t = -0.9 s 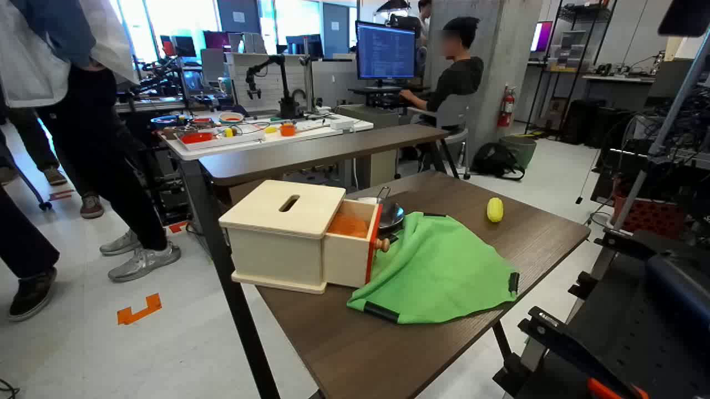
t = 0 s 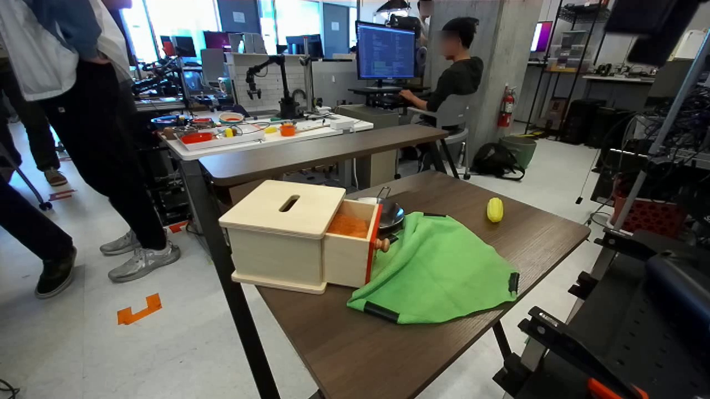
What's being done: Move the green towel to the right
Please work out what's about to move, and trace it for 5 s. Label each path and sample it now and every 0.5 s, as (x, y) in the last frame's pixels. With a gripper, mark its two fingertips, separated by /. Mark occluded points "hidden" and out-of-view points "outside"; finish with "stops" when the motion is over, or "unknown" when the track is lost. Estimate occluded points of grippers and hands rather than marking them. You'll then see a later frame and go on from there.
green towel: (437, 269) (437, 269) (437, 269) (437, 269) (437, 269) (439, 267) (446, 256) (458, 241) (467, 227) (466, 219) (463, 213)
yellow toy corn: (495, 209) (495, 209) hidden hidden (495, 209) hidden hidden hidden (501, 202) (502, 198) (502, 194)
gripper: (646, 61)/(632, 34) (560, 167)/(541, 182) (510, 221)/(498, 246) (473, 239)/(463, 269) (449, 250)/(434, 280) (442, 261)/(425, 292) (453, 262)/(435, 288) (467, 245)/(447, 266) (477, 232)/(455, 250) (477, 223)/(453, 240) (474, 217)/(449, 233)

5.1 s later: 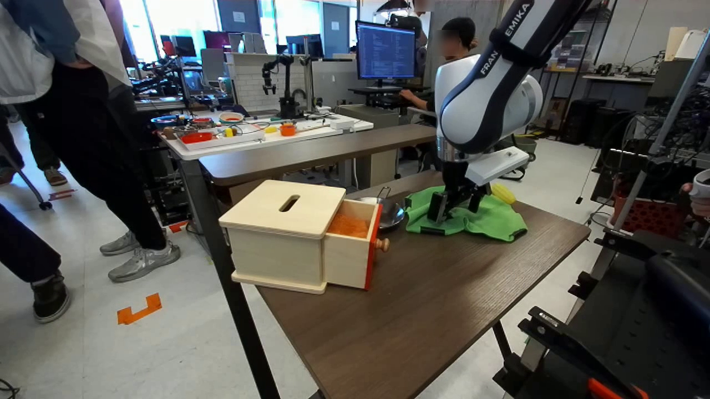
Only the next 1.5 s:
gripper: (474, 217)/(449, 232) (470, 214)/(444, 229) (470, 204)/(444, 220) (479, 185)/(450, 200)

